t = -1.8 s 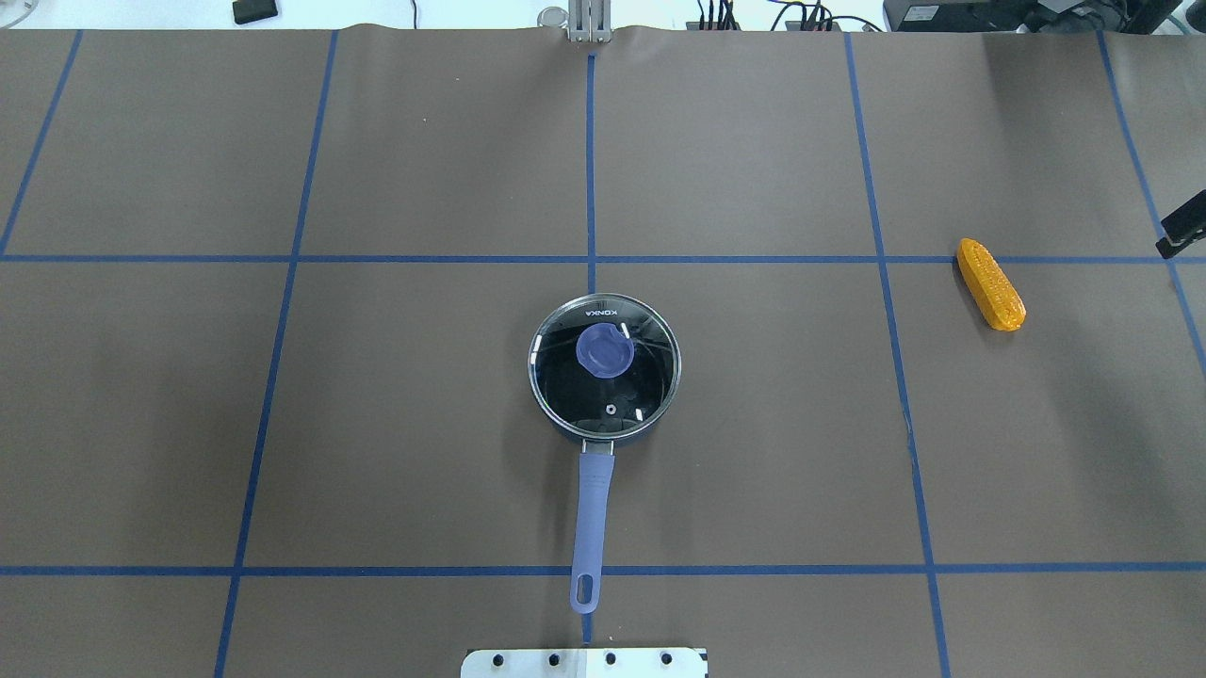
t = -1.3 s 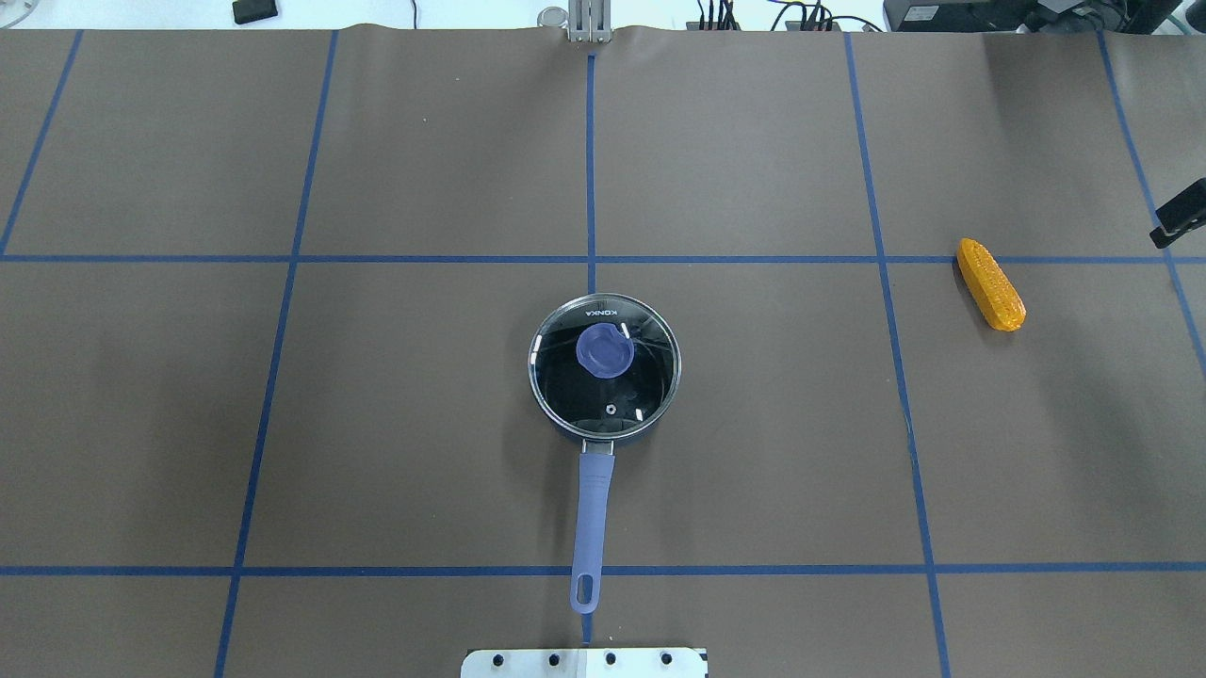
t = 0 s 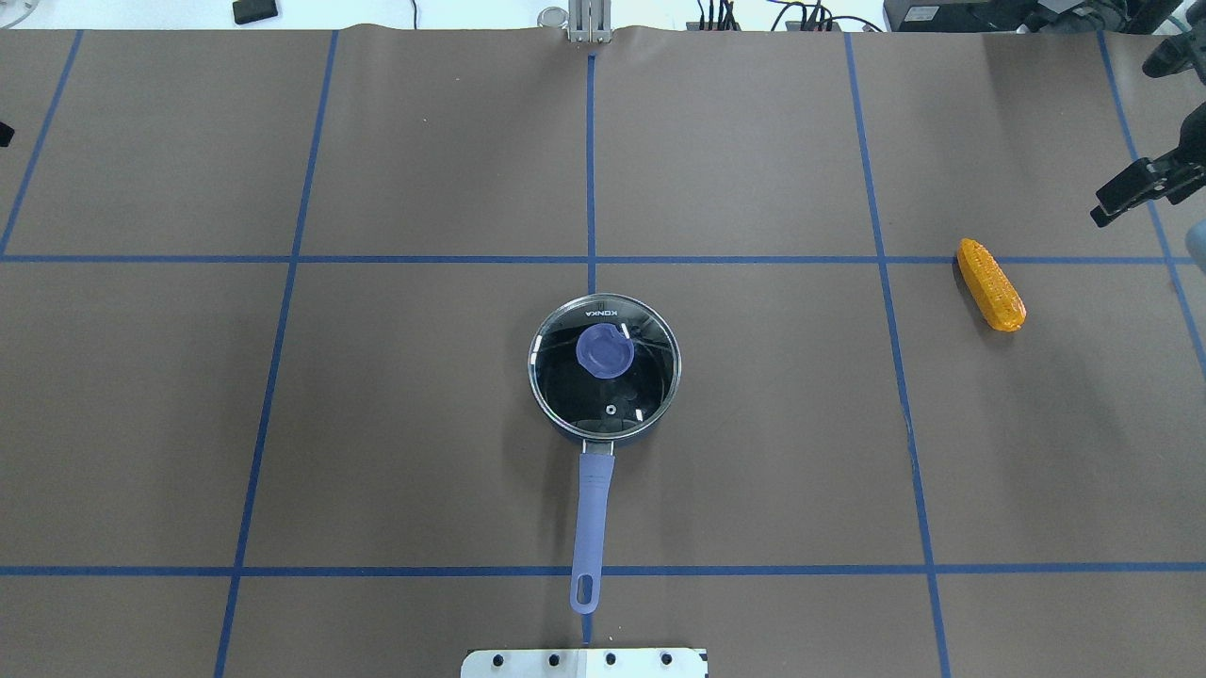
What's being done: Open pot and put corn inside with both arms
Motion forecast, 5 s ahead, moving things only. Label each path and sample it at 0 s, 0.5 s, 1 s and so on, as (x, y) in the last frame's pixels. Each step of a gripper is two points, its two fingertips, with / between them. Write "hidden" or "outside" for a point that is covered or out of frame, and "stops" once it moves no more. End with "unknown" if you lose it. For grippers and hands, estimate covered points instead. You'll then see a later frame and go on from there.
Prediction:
yellow corn cob: (991, 284) (991, 284) (991, 284) (991, 284) (991, 284) (991, 284) (991, 284) (986, 279) (959, 259) stops
robot's left gripper: outside/(2, 140) (106, 104)/(179, 106) (270, 128)/(350, 131) (413, 189)/(496, 199) (505, 241)/(588, 252) (524, 253)/(607, 264) (524, 255)/(607, 265) (524, 258)/(606, 269) (540, 286)/(620, 300) (559, 316)/(637, 332) (567, 338)/(644, 353)
robot's right gripper: (1099, 219)/(1166, 198) (1050, 221)/(1118, 202) (1019, 230)/(1086, 210) (1000, 242)/(1065, 224) (971, 266)/(1031, 247) (967, 296)/(1024, 275) (978, 311)/(1021, 294) (977, 307)/(1003, 296) (946, 287)/(971, 276) stops

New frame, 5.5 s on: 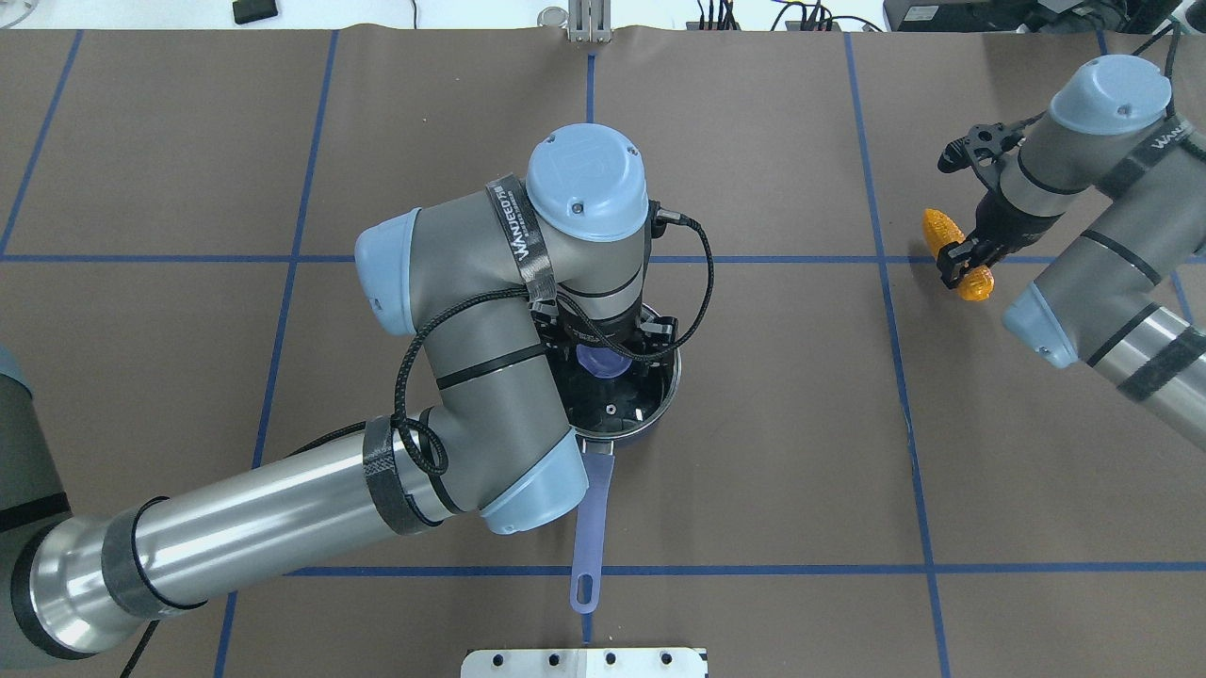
yellow corn cob: (957, 254) (959, 254) (959, 254) (952, 250) (945, 247) (888, 253) (781, 280) (729, 314) (676, 347) (630, 373) (608, 374)
glass lid with blue knob: (605, 365) (605, 365) (609, 365) (610, 350) (610, 334) (554, 298) (472, 257) (424, 244) (376, 231) (323, 226) (254, 252)
robot's left gripper: (568, 350)/(643, 365) (575, 355)/(644, 367) (584, 358)/(638, 367) (589, 355)/(643, 363) (583, 325)/(639, 332) (524, 287)/(579, 296) (440, 245)/(492, 257) (366, 217)/(415, 233) (331, 204)/(379, 222) (289, 206)/(334, 225) (184, 218)/(225, 240)
robot's right gripper: (947, 283)/(972, 271) (948, 283)/(974, 271) (948, 282)/(974, 271) (948, 282)/(973, 270) (934, 275)/(960, 263) (875, 281)/(900, 270) (762, 313)/(790, 303) (664, 353)/(694, 343) (638, 383)/(667, 371) (623, 389)/(673, 368) (615, 371)/(679, 346)

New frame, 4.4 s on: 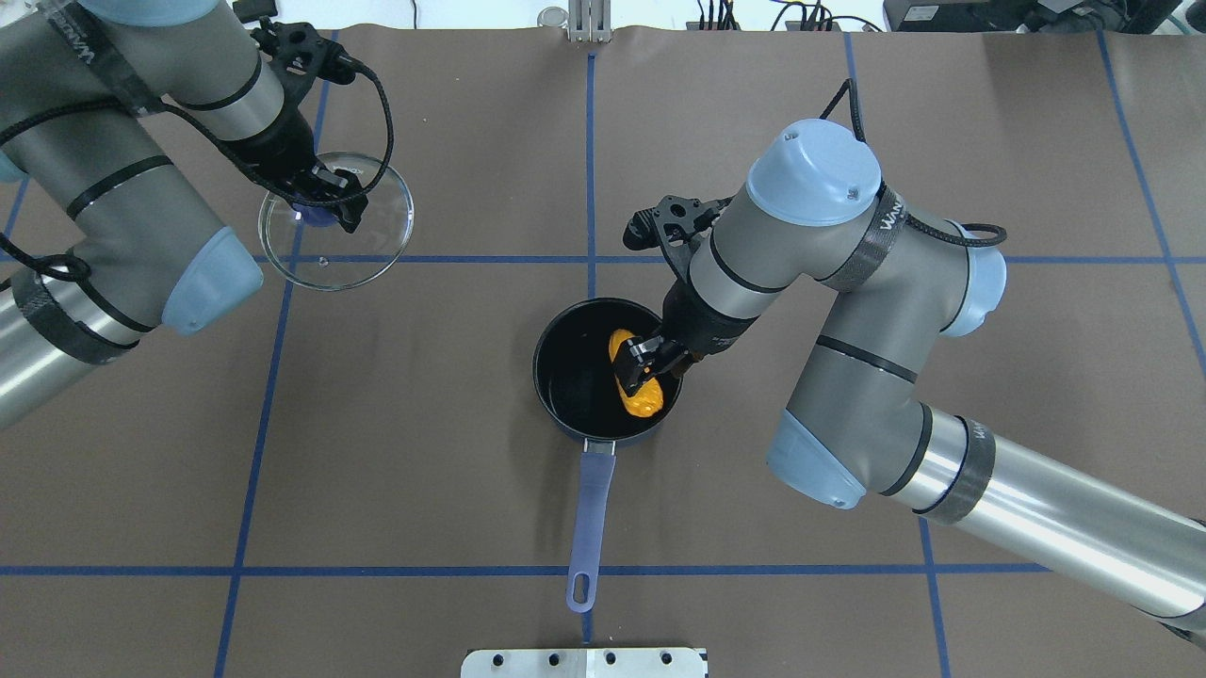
yellow corn cob: (635, 373) (613, 374) (590, 375) stops
glass lid with blue knob: (337, 220) (268, 246) (199, 272) (181, 293) (190, 298) (195, 302) (203, 305) stops
robot's left gripper: (303, 205)/(349, 224) (206, 212)/(247, 233) (150, 252)/(188, 273) (151, 277)/(186, 296) (161, 283)/(196, 301) (167, 287)/(201, 306) (159, 281)/(205, 306) (107, 223)/(161, 250) outside/(42, 159) outside outside
robot's right gripper: (629, 389)/(668, 373) (613, 378)/(677, 352) (628, 340)/(692, 318) (639, 326)/(703, 304) (643, 325)/(706, 304) (644, 325)/(708, 304) (646, 321)/(710, 300) (664, 289)/(729, 269) (721, 210)/(789, 194) (832, 133)/(905, 120) (1050, 99)/(1127, 77)

